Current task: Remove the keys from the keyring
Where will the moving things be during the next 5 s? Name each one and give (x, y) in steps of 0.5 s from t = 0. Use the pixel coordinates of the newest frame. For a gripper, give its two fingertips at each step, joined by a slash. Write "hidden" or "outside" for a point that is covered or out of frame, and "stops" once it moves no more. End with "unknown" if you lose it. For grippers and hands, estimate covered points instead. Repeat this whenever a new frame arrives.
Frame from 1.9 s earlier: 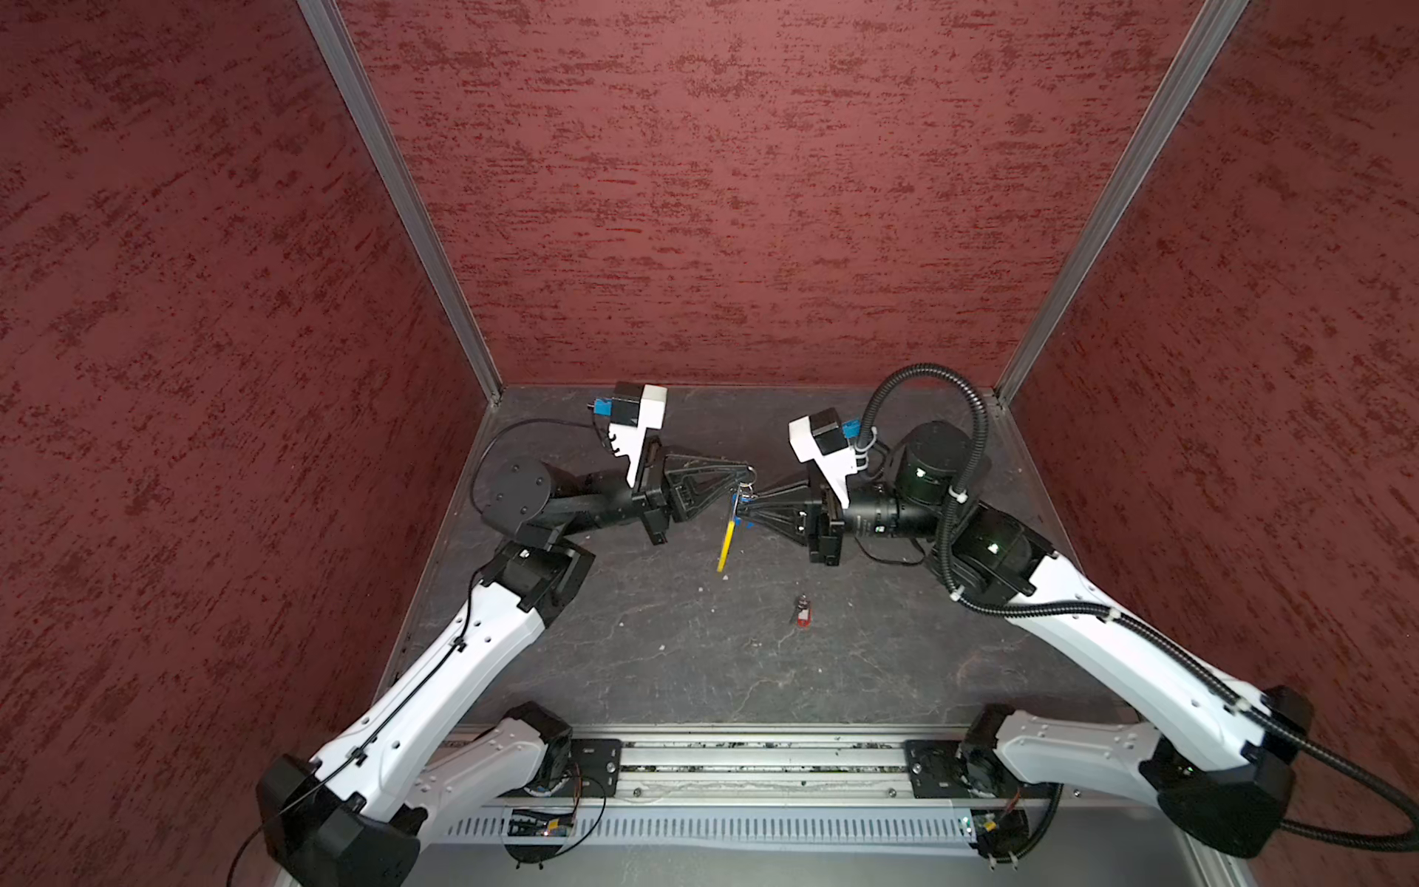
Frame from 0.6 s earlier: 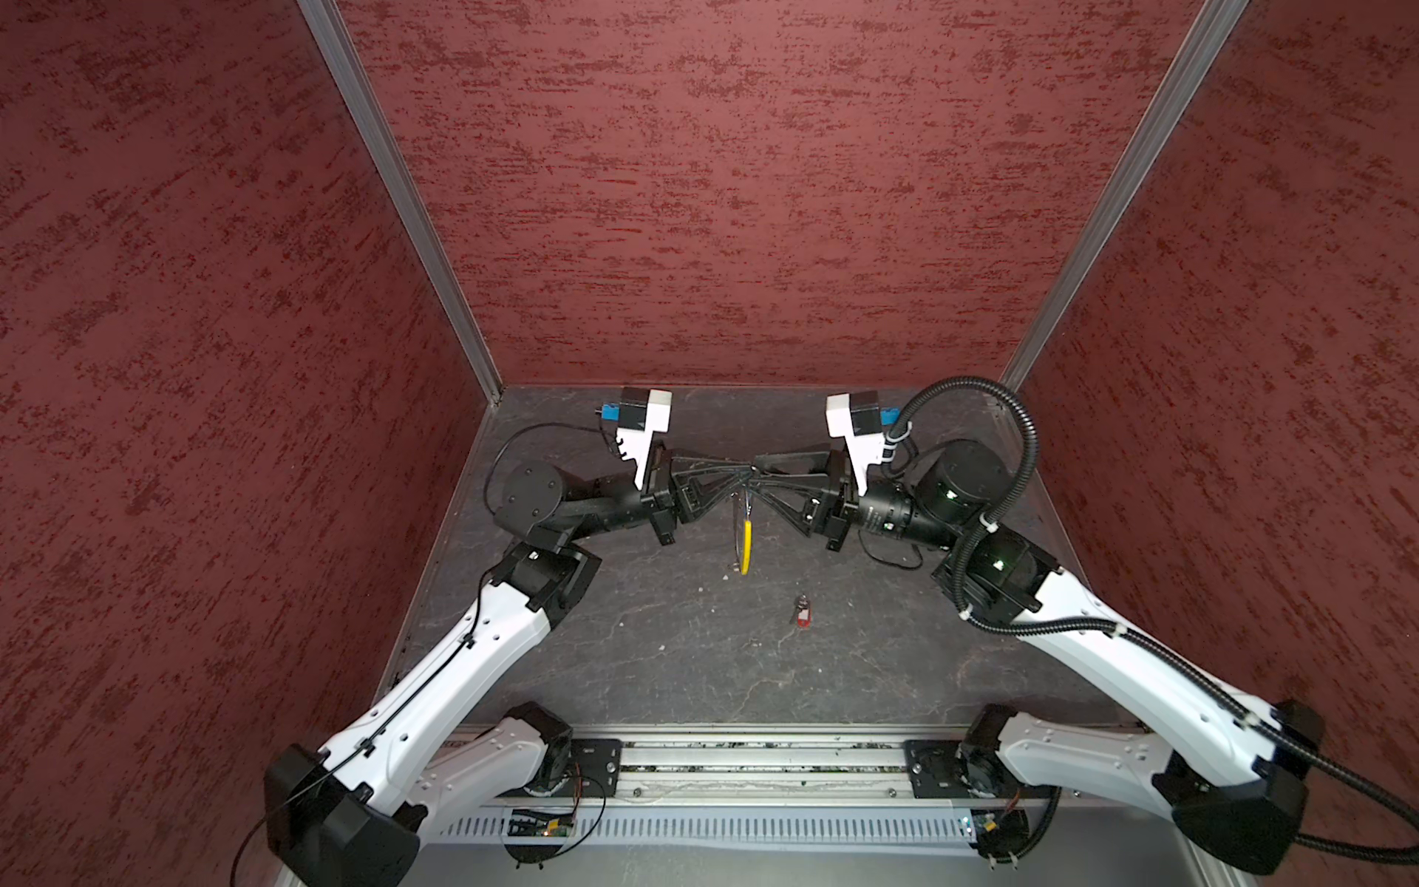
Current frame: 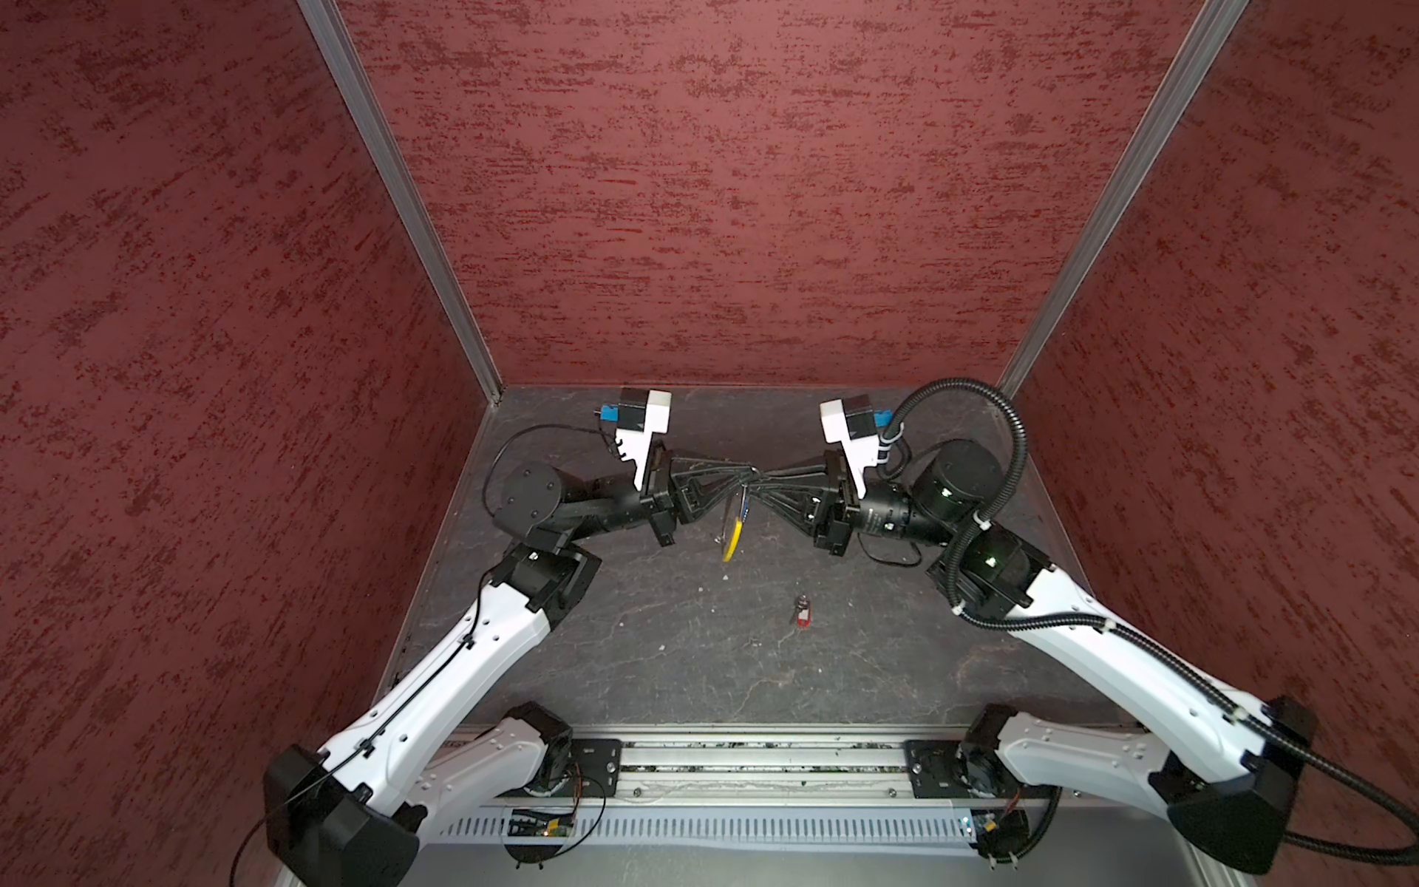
large metal keyring with yellow sleeve: (732, 521) (732, 530) (743, 534) (746, 531) (743, 533) (739, 535) (747, 537) (756, 537) (752, 548) stops
key with blue tag: (743, 506) (743, 506) (747, 508) (749, 509) (748, 510) (746, 511) (749, 517) (763, 521) (760, 534) stops
robot's left gripper: (750, 470)/(750, 470) (750, 471)/(750, 471) (751, 471)/(751, 472) (751, 473)/(751, 473) (751, 474)/(751, 474) (750, 473)/(750, 474) (739, 457)/(746, 491) (737, 466)/(746, 493) (752, 492)/(755, 501) stops
robot's right gripper: (750, 485)/(751, 479) (750, 483)/(750, 483) (752, 495)/(754, 472) (758, 489)/(760, 470) (752, 485)/(752, 477) (751, 485)/(751, 485) (754, 492)/(754, 492) (764, 492)/(764, 492) (762, 505)/(762, 505) stops

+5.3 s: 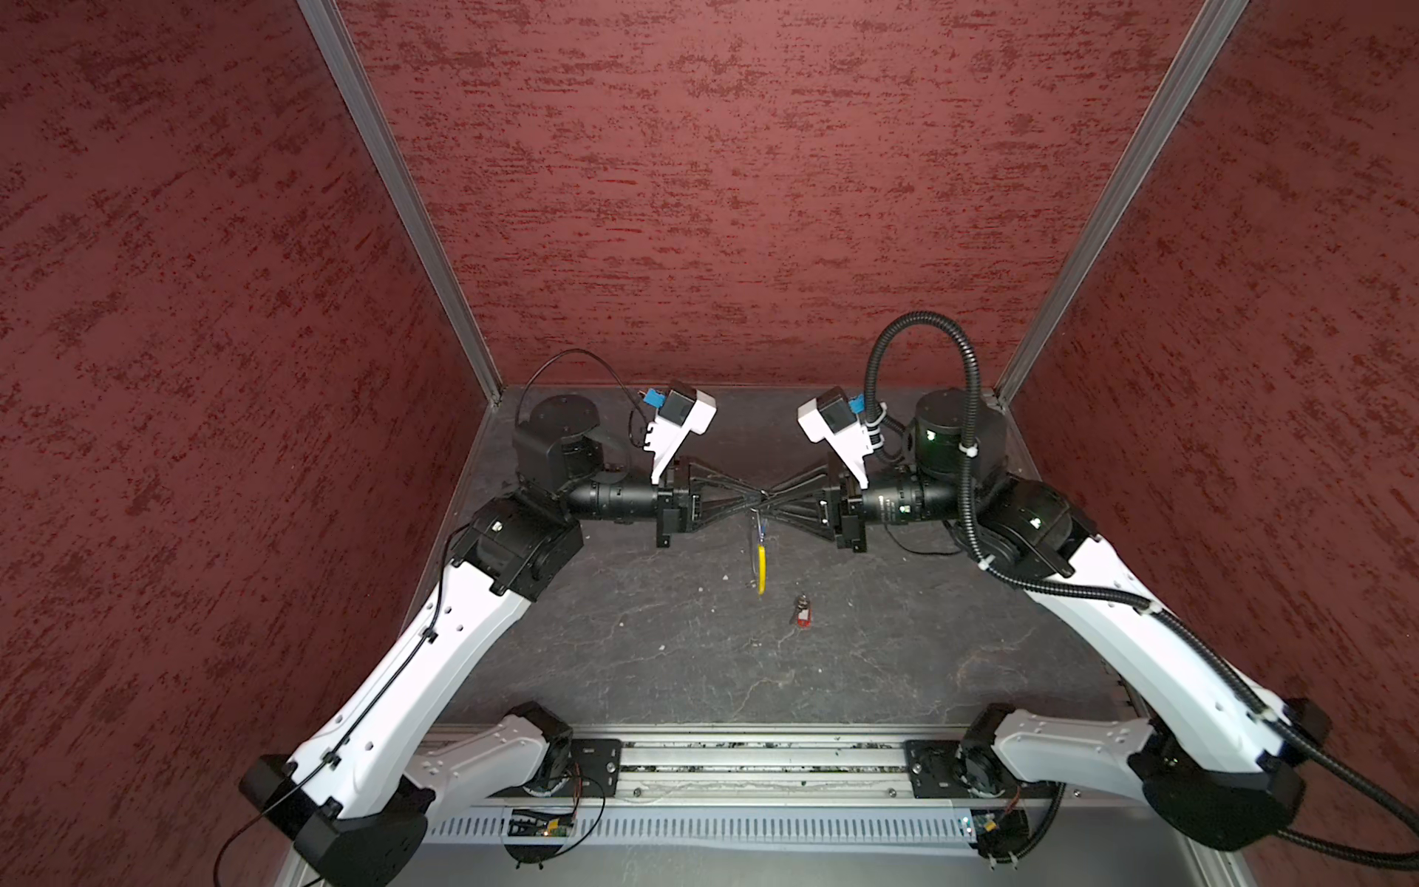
robot's right gripper: (761, 505)/(762, 499) (776, 519)/(781, 490) (758, 528)/(756, 497) (747, 525)/(745, 510) (745, 528)/(743, 513) (739, 529)/(737, 515) (756, 539)/(757, 509) (774, 496)/(773, 468) (764, 497)/(760, 482) (751, 499)/(749, 492) (749, 492)/(749, 492)

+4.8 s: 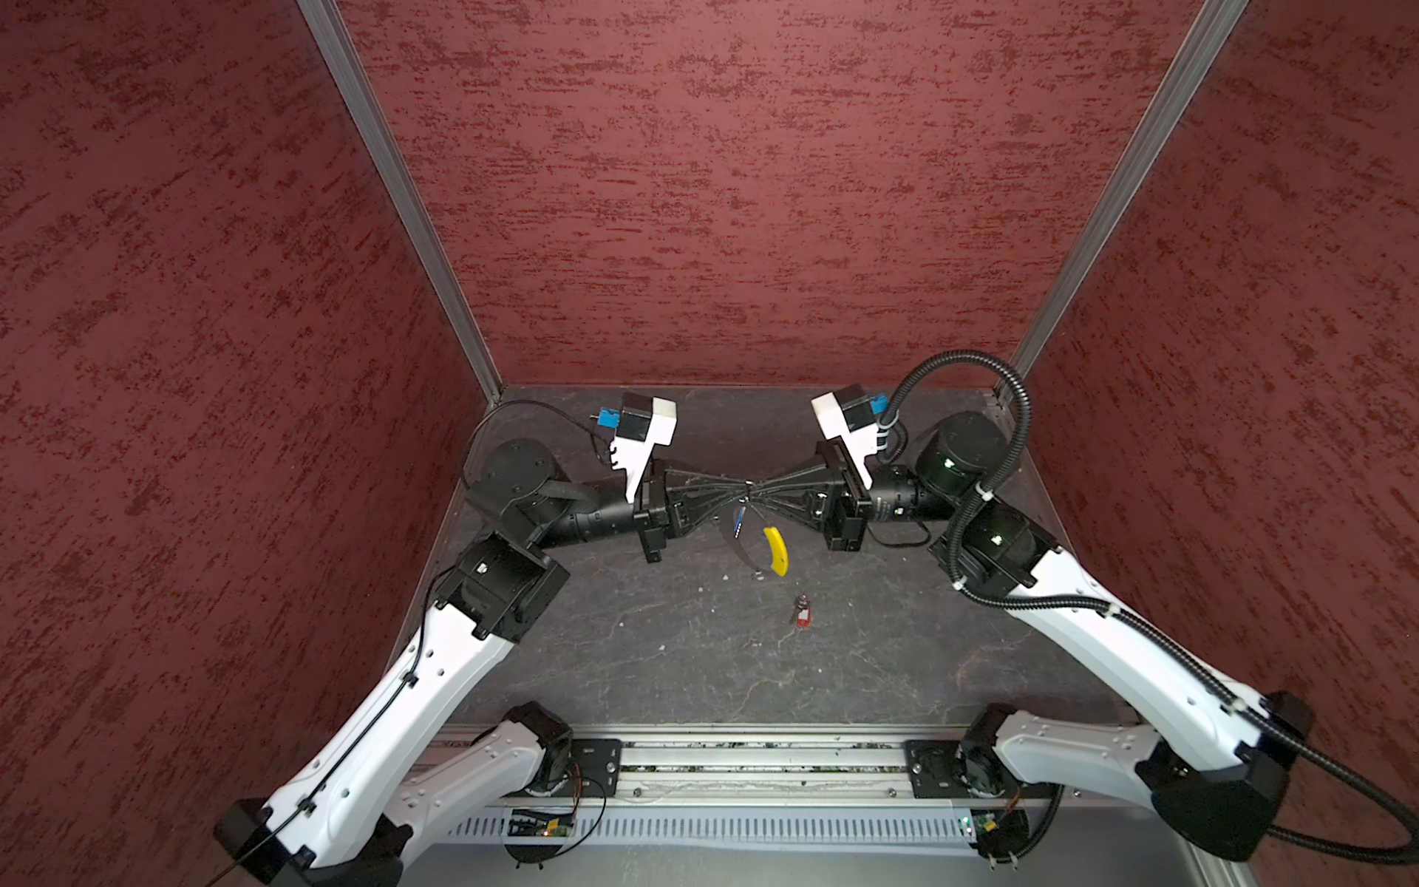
robot's right gripper: (750, 493)/(750, 493) (750, 495)/(750, 495) (753, 497)/(753, 497) (753, 498)/(753, 498) (754, 498)/(754, 498) (757, 500)/(757, 497) (756, 499)/(757, 492) (762, 498)/(766, 479) (765, 543)/(773, 508) (759, 546)/(763, 508) (753, 529)/(756, 495)

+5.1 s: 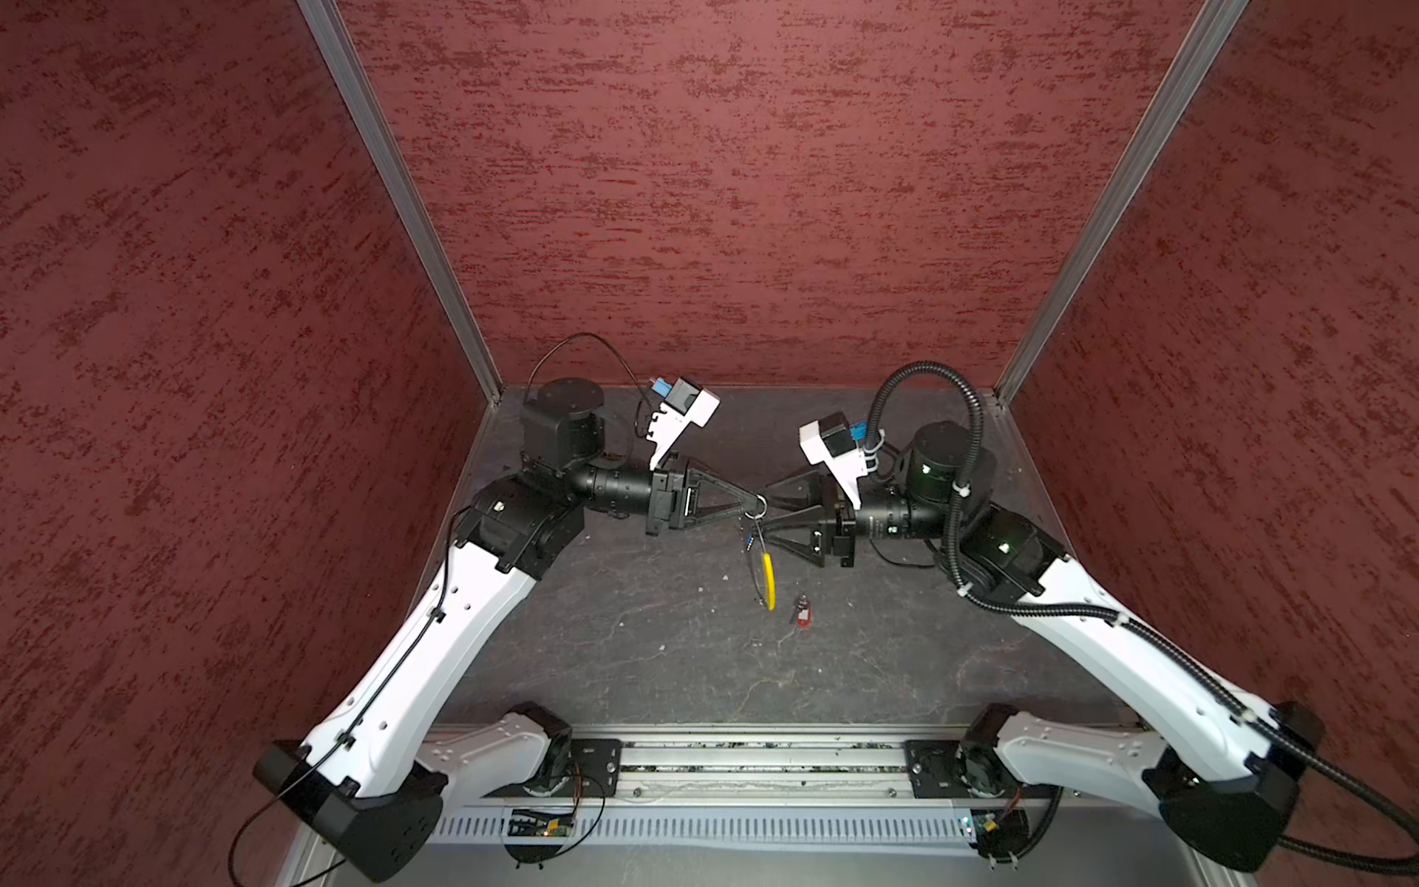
large metal keyring with yellow sleeve: (760, 559) (758, 557) (758, 556) (753, 555) (734, 556) (732, 553) (731, 550) (728, 548) (722, 552) (725, 555) (737, 537)
key with blue tag: (754, 539) (756, 534) (756, 532) (752, 531) (742, 536) (758, 532) (774, 529) (786, 531) (780, 558) (778, 574) (780, 574)
robot's left gripper: (755, 503)/(755, 503) (754, 500)/(754, 500) (754, 499)/(754, 499) (751, 496)/(751, 496) (747, 492)/(747, 492) (741, 488)/(741, 488) (730, 496)/(731, 496) (725, 499)/(725, 499) (727, 505)/(727, 505) (729, 507)/(729, 507) (728, 494)/(728, 495)
robot's right gripper: (753, 529)/(755, 496) (754, 526)/(754, 504) (754, 522)/(754, 509) (753, 526)/(753, 513) (732, 534)/(732, 522) (724, 530)/(723, 517) (771, 494)/(774, 483) (784, 540)/(792, 537) (779, 573)/(788, 572) (758, 547)/(784, 543) (780, 468)/(805, 456)

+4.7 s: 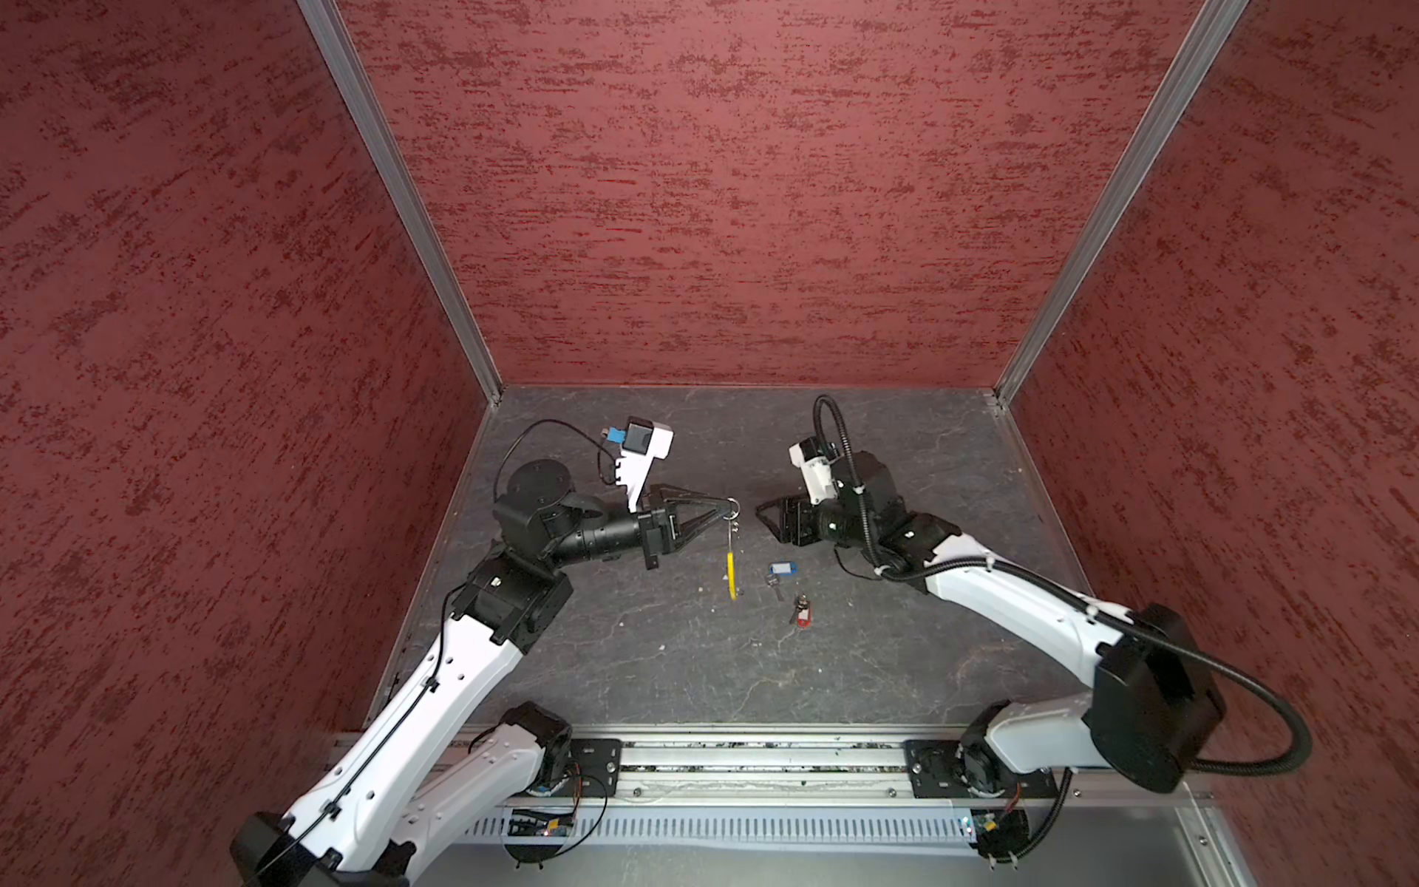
large metal keyring with yellow sleeve: (732, 557) (741, 523) (734, 509) (726, 509) (708, 549) (698, 584) (697, 598) stops
robot's left gripper: (729, 506)/(729, 506) (727, 476)/(727, 476) (720, 459)/(720, 459) (713, 454)/(723, 457) (667, 429)/(709, 451) (664, 438)/(707, 458) (666, 442)/(709, 461) (655, 441)/(703, 454) (602, 436)/(657, 437) (537, 481)/(591, 471) (553, 502)/(604, 497)
robot's right gripper: (758, 511)/(784, 506) (777, 468)/(798, 452) (732, 507)/(750, 484) (734, 504)/(735, 503) (712, 532)/(713, 532) (701, 574)/(702, 574) (705, 578)/(722, 572) (730, 501)/(765, 484) (783, 489)/(831, 478) (829, 468)/(882, 468) (874, 455)/(929, 464)

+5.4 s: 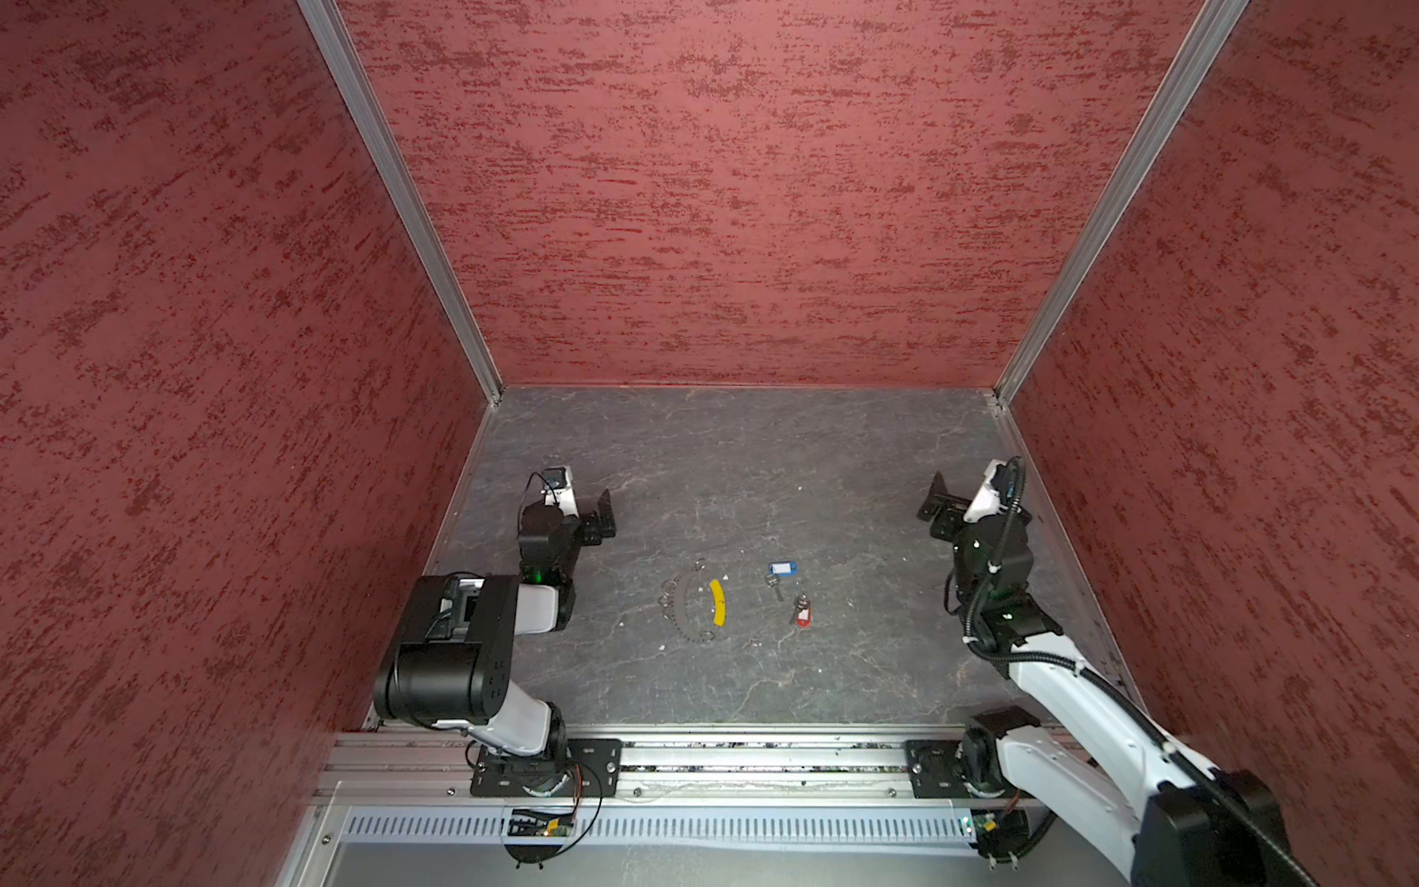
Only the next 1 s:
robot's right gripper: (936, 476)/(994, 492) (953, 499)/(1007, 517) (939, 495)/(991, 510)

